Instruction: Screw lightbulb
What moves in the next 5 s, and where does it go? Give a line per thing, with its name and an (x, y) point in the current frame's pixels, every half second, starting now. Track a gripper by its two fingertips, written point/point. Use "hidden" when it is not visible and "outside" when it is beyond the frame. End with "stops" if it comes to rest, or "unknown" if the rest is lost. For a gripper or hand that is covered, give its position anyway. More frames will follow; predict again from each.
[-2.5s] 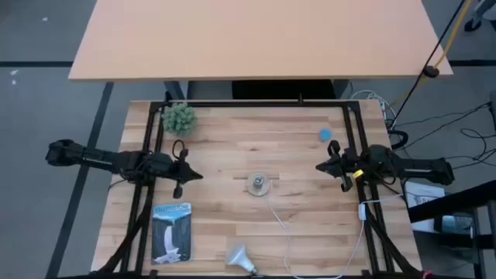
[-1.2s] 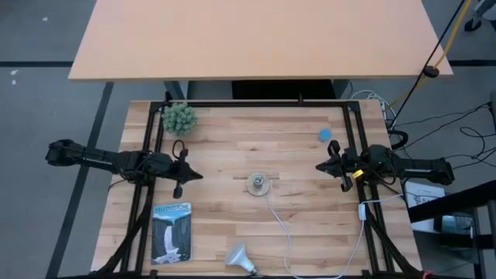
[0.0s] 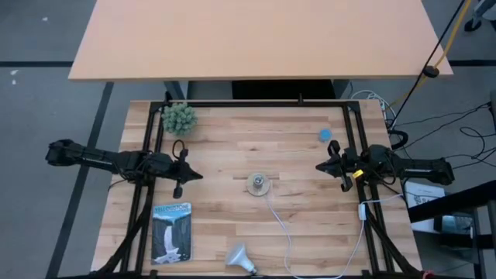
robot's left gripper: (203, 178)/(203, 178) (203, 178)/(203, 178) (203, 178)/(203, 178) (203, 178)/(203, 178) (203, 178)/(203, 178) (203, 178)/(203, 178) (203, 179)/(203, 179) (203, 177)/(203, 177) (215, 172)/(215, 172) (237, 209)/(237, 209) (246, 230)/(246, 230)

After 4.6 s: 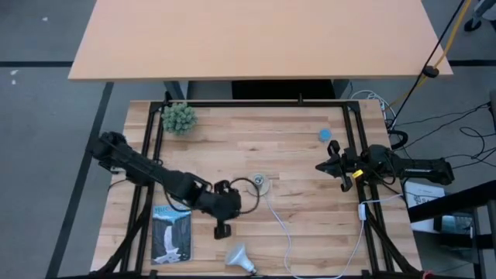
white light bulb: (239, 258) (239, 258) (239, 258) (247, 252) (255, 247) (261, 249) (263, 255) (264, 260) (264, 263) (270, 234) (273, 224)
robot's left gripper: (239, 214)/(239, 214) (246, 232)/(246, 232) (231, 255)/(231, 255) (229, 267)/(229, 267) (240, 232)/(240, 232) (240, 245)/(240, 245) (248, 237)/(253, 241) (256, 255)/(261, 264) (255, 259)/(259, 268) (259, 237)/(264, 245) (264, 225)/(269, 233)

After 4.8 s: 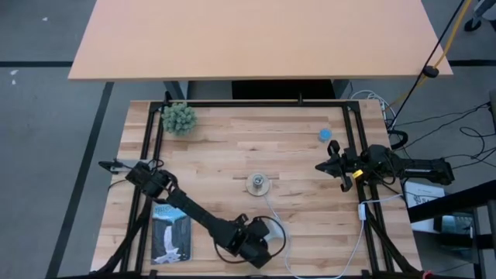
white light bulb: (270, 232) (277, 211) (281, 203) (277, 209) (274, 210) (253, 228) (232, 223) (225, 200) (234, 185) (248, 180) (251, 179)
lamp socket with round base: (258, 184) (261, 182) (277, 181) stops
robot's left gripper: (261, 232)/(266, 240) (264, 211)/(269, 218) (267, 202)/(269, 210) (265, 209)/(267, 215) (268, 202)/(269, 205) (269, 206)/(270, 209) (275, 204)/(277, 210) (285, 197)/(289, 213) (266, 189)/(274, 204) (228, 189)/(241, 198) (251, 182)/(263, 190)
robot's right gripper: (316, 167)/(316, 167) (316, 167)/(316, 167) (316, 167)/(316, 167) (316, 167)/(316, 167) (316, 167)/(316, 167) (316, 167)/(316, 167) (316, 167)/(316, 167) (316, 167)/(316, 167) (318, 164)/(318, 164) (317, 162)/(317, 162) (336, 181)/(336, 181)

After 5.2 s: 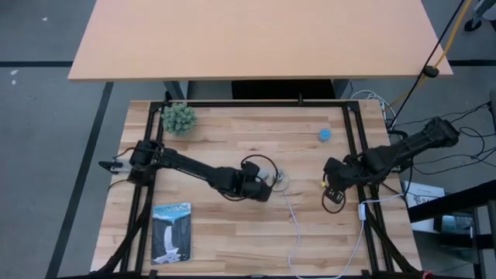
white light bulb: (252, 179) (255, 178) (257, 177) (264, 174) (248, 153) (261, 151) (277, 160) (292, 171) (288, 166) stops
robot's left gripper: (251, 178)/(263, 184) (245, 178)/(257, 184) (247, 176)/(255, 180) (253, 174)/(259, 178) (246, 160)/(251, 164) (261, 151)/(262, 158) (280, 155)/(281, 163) (295, 170)/(295, 178) (294, 163)/(295, 176) (290, 166)/(291, 178) (290, 166)/(291, 178)
robot's right gripper: (331, 185)/(331, 185) (324, 187)/(324, 187) (323, 188)/(323, 188) (305, 197)/(305, 197) (305, 194)/(305, 194) (303, 183)/(303, 183) (300, 178)/(300, 178) (298, 171)/(298, 171) (294, 168)/(294, 168) (292, 172)/(292, 172) (292, 172)/(292, 172)

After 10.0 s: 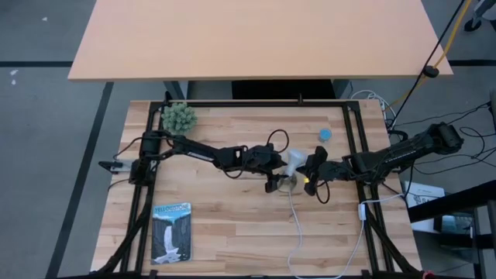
white light bulb: (295, 161) (292, 161) (284, 153) (276, 145) (262, 125) (254, 109) (255, 110) (255, 113) (254, 114) (260, 120) (268, 127)
robot's left gripper: (287, 165)/(288, 176) (286, 165)/(287, 176) (287, 167)/(287, 179) (287, 169)/(287, 181) (284, 164)/(285, 176) (258, 147)/(262, 157) (245, 151)/(250, 159) (240, 152)/(246, 159) stops
robot's right gripper: (296, 169)/(296, 169) (292, 169)/(292, 169) (294, 172)/(294, 172) (291, 167)/(291, 167) (289, 167)/(289, 167) (294, 163)/(294, 163) (284, 142)/(284, 142) (272, 125)/(272, 121) (264, 122)/(261, 113) (255, 132)/(254, 124) (267, 133)/(267, 128)

